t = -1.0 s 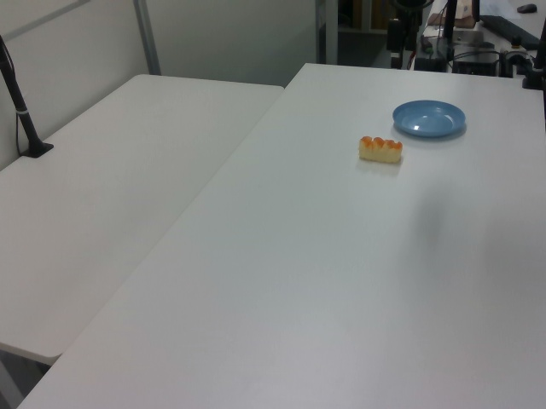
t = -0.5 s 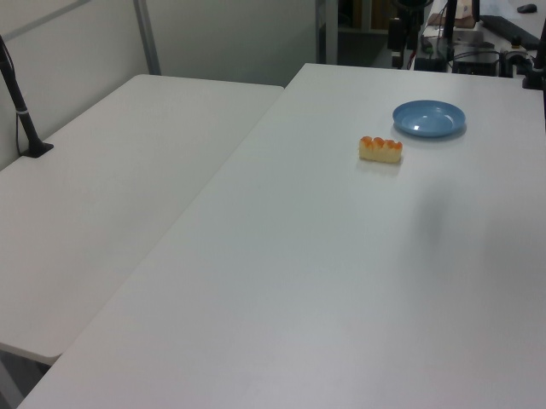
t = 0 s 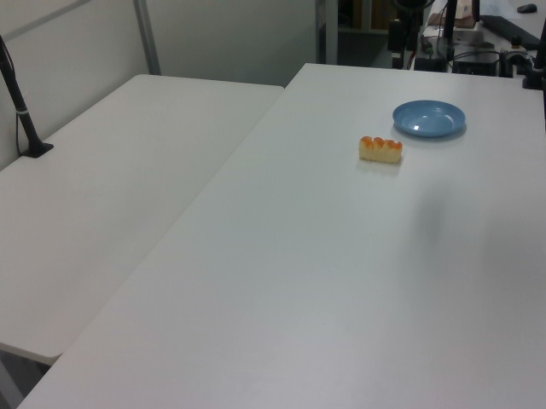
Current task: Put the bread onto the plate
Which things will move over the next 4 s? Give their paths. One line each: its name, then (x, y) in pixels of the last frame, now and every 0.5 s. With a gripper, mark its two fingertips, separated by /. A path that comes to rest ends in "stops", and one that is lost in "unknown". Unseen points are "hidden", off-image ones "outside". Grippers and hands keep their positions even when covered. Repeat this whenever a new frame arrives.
yellow bread loaf: (381, 150) (381, 150) (381, 150) (381, 150) (382, 143) (416, 112) (421, 114) stops
gripper: (411, 51)/(398, 68) (401, 68)/(395, 85) (390, 116)/(383, 134) (384, 140)/(374, 157) (382, 145)/(379, 151) (417, 113)/(414, 119) (424, 115)/(420, 124) (422, 97)/(413, 113) (388, 88)/(376, 106)

